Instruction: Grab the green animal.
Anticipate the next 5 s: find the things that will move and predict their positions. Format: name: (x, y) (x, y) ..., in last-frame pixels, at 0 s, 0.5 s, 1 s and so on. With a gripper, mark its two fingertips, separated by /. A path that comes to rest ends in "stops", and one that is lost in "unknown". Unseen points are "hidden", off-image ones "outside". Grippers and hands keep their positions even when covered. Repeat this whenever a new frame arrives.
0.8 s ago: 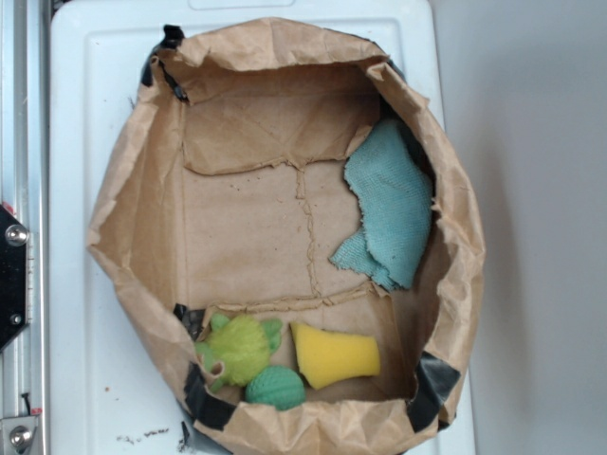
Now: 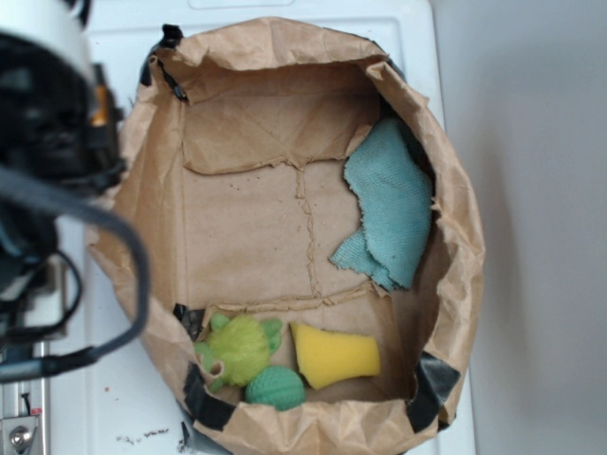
black robot gripper: outside outside (232, 185)/(232, 270) (249, 225)/(245, 308) (266, 276)/(257, 354) (266, 299)/(254, 370) (266, 301)/(254, 370) (234, 320)/(229, 357) (229, 319)/(224, 351) (223, 318)/(219, 345) (215, 303)/(212, 327)

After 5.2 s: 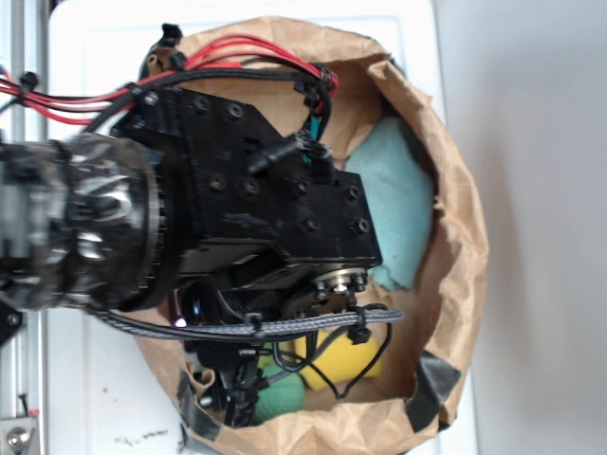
green rubber ball: (275, 391) (275, 391) (275, 391) (275, 391) (275, 391) (275, 391) (275, 391) (278, 397) hidden (280, 404) (279, 404)
black robot gripper: (211, 289)/(207, 313) (177, 242)/(173, 285) (95, 180)/(90, 270) (160, 195)/(155, 282) (232, 209)/(226, 294) (232, 272)/(229, 351) (242, 308)/(237, 379) (250, 316)/(241, 385) (254, 320)/(245, 389) (256, 333)/(249, 387) (254, 346)/(249, 379)

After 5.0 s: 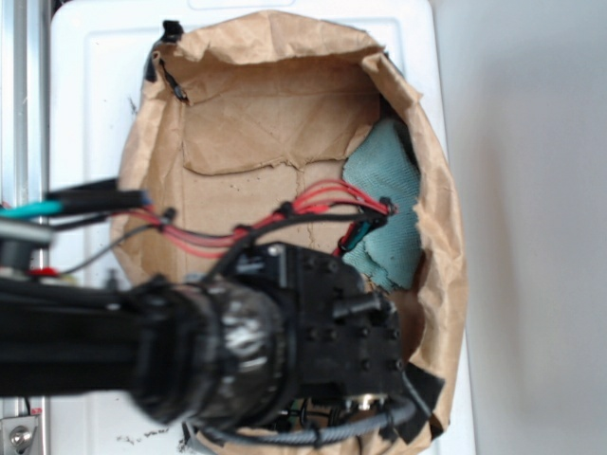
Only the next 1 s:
green plush turtle: hidden (229, 303) (209, 232)
green rubber ball: (279, 404) (266, 392) (261, 388)
black robot gripper: (254, 346)/(249, 379) (251, 281)/(244, 318) (237, 207)/(230, 248)

